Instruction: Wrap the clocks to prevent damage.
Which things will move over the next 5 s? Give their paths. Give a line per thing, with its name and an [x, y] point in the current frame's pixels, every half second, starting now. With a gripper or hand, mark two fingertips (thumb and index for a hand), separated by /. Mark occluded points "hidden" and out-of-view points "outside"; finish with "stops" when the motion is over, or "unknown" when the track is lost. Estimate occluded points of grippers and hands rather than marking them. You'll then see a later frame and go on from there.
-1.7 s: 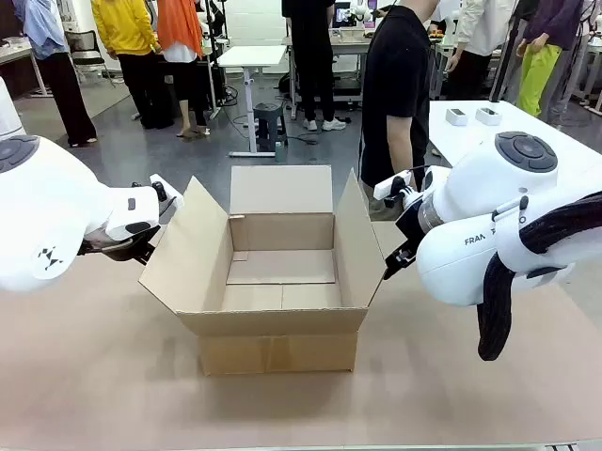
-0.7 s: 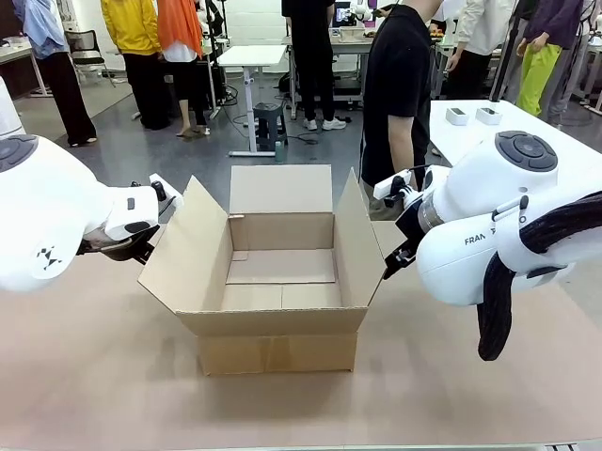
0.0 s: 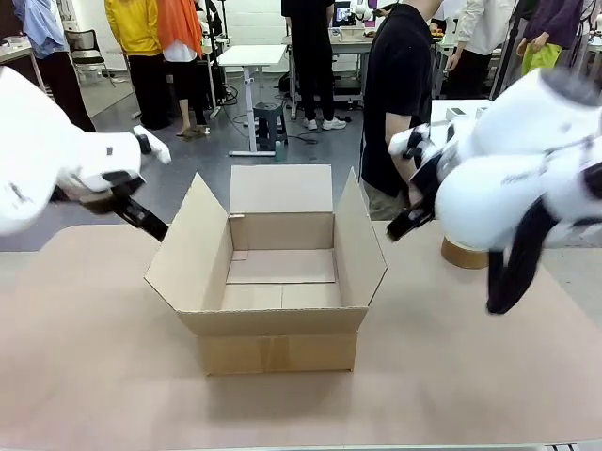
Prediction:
hand on the left: outside outside outside outside outside outside [536, 127]/[546, 131] [527, 132]/[535, 138] [520, 140]/[527, 147] [514, 148]/[519, 155] [540, 148]/[545, 155]
hand on the right: outside outside outside [454, 113]/[466, 112] [455, 112]/[466, 112] [454, 112]/[465, 112] [451, 116]/[464, 114] outside outside [491, 132]/[504, 127] [491, 133]/[504, 128]
robot's left gripper: [164, 237]/[133, 216] [115, 175]/[83, 149] [116, 180]/[84, 154] [76, 164]/[84, 147] [18, 145]/[60, 130] [23, 147]/[64, 130] [35, 141]/[68, 125] [47, 138]/[72, 126] [58, 135]/[66, 131] [61, 136]/[66, 132] [69, 134]/[70, 134]
robot's right gripper: [428, 214]/[394, 232] [495, 139]/[459, 162] [486, 152]/[450, 175] [464, 141]/[467, 160] [492, 127]/[525, 143] [492, 129]/[525, 145] [489, 129]/[519, 146] [486, 130]/[513, 150] [479, 148]/[485, 153] [477, 149]/[482, 153] [471, 153]/[471, 153]

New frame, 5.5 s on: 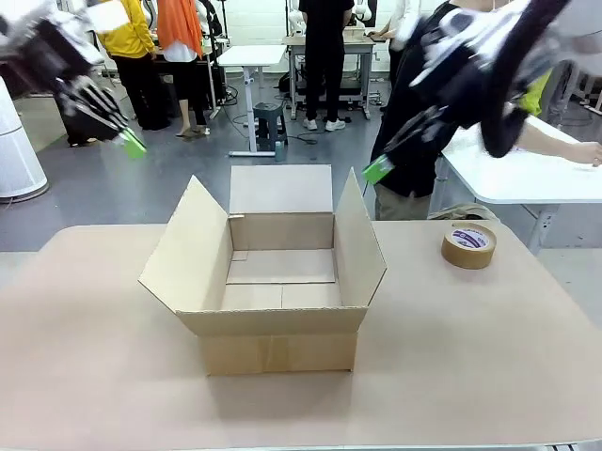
bubble wrap bundle: [517, 150] [519, 148] [527, 134] [520, 139] [512, 143] [508, 146] hidden hidden hidden hidden hidden
hand on the left: [597, 150]/[600, 159] [596, 152]/[599, 159] [582, 120]/[592, 126] [550, 138]/[554, 145] [517, 155]/[516, 164] [504, 158]/[499, 169] [519, 140]/[513, 151] outside outside outside outside
robot's left gripper: [144, 155]/[144, 155] [189, 200]/[189, 200] [188, 196]/[188, 196] [207, 185]/[207, 185] [180, 221]/[179, 221] [186, 216]/[186, 216] [174, 220]/[174, 220] [179, 235]/[179, 235] [183, 254]/[183, 254] stops
robot's right gripper: [364, 182]/[364, 182] [337, 220]/[337, 220] [335, 218]/[335, 218] [334, 215]/[333, 216] [348, 238]/[348, 238] [354, 244]/[354, 244] [390, 243]/[389, 243] [383, 274]/[383, 274] [379, 292]/[379, 292] stops

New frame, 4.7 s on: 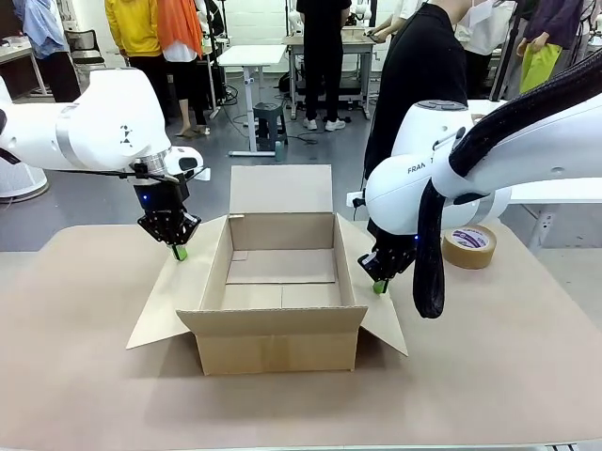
hand on the right: [475, 119]/[484, 117] [480, 114]/[495, 107] [474, 120]/[483, 118] [474, 119]/[483, 117] outside outside outside outside outside [475, 118]/[487, 113] [473, 120]/[484, 117]

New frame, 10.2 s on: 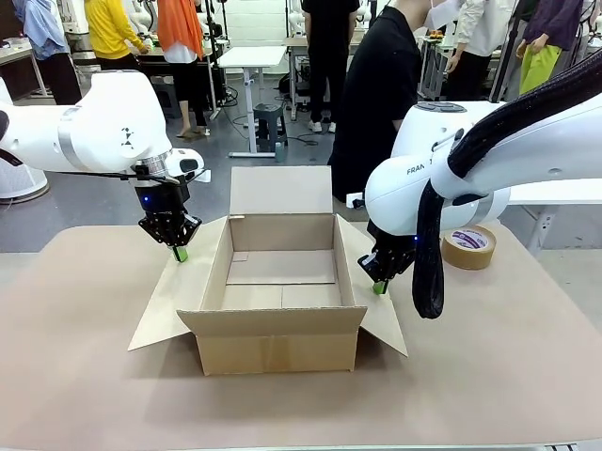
bubble wrap bundle: hidden hidden hidden hidden [291, 214] [279, 275] stops
hand on the left: outside [409, 136]/[414, 147] [368, 147]/[365, 159] [317, 160]/[304, 175] [272, 186]/[253, 205] [253, 236]/[238, 257] [230, 172]/[223, 192] outside outside outside outside
hand on the right: outside [410, 127]/[420, 132] [383, 141]/[395, 151] [349, 158]/[364, 174] [317, 188]/[334, 210] [305, 235]/[321, 257] [331, 176]/[336, 193] [343, 216]/[350, 225] [338, 214]/[345, 224] [346, 211]/[351, 221] [335, 198]/[335, 209]
robot's left gripper: [182, 259]/[182, 259] [182, 259]/[182, 259] [182, 259]/[182, 259] [182, 259]/[182, 259] [182, 259]/[182, 259] [182, 259]/[182, 259] [182, 259]/[182, 259] [182, 259]/[182, 259] [182, 257]/[182, 257] [144, 197]/[144, 197] [86, 203]/[86, 203]
robot's right gripper: [379, 290]/[379, 290] [379, 290]/[379, 290] [379, 290]/[379, 290] [379, 290]/[379, 290] [379, 290]/[379, 290] [379, 290]/[379, 290] [379, 290]/[379, 290] [379, 290]/[379, 290] [379, 288]/[379, 288] [444, 241]/[444, 241] [514, 221]/[514, 221]

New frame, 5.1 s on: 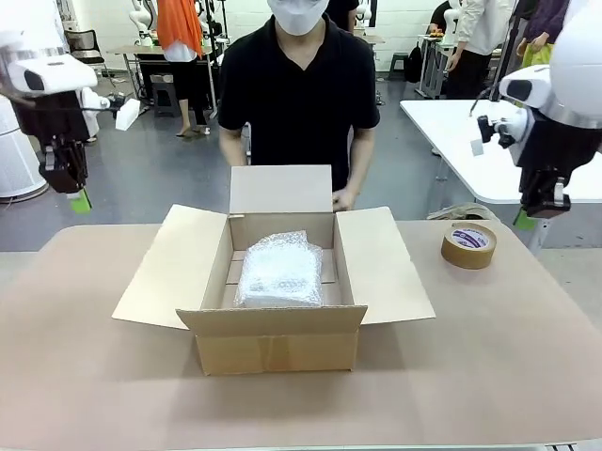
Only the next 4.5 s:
hand on the left: outside [262, 197]/[255, 205] [265, 229]/[246, 238] [251, 254]/[221, 269] [256, 251]/[229, 271] [259, 253]/[235, 276] stops
hand on the right: [332, 195]/[331, 206] [310, 198]/[312, 206] [294, 212]/[299, 217] [295, 213]/[297, 219] [303, 198]/[299, 206] [319, 198]/[317, 208] [334, 212]/[339, 223] [336, 212]/[340, 224] outside outside
robot's right gripper: [521, 226]/[521, 226] [525, 231]/[525, 231] [525, 229]/[525, 230] [525, 229]/[525, 230] [525, 229]/[525, 230] [525, 229]/[525, 230] [520, 231]/[520, 232] [466, 240]/[466, 241] [451, 249]/[451, 249] [450, 247]/[450, 247]

